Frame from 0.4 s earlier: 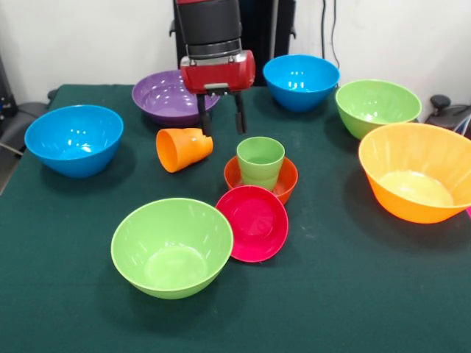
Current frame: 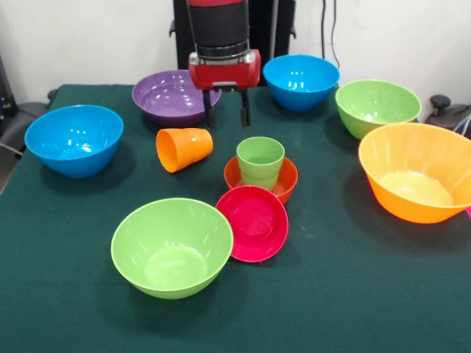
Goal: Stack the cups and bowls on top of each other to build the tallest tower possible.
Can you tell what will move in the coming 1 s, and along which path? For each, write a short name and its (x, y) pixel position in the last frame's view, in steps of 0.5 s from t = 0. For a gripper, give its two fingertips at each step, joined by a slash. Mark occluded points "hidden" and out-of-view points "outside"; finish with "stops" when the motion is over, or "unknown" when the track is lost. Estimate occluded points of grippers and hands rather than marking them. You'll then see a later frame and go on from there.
green cup: (261, 163) (262, 171) (261, 174)
gripper: (244, 127)/(220, 128) (244, 153)/(220, 153) (248, 174)/(225, 174)

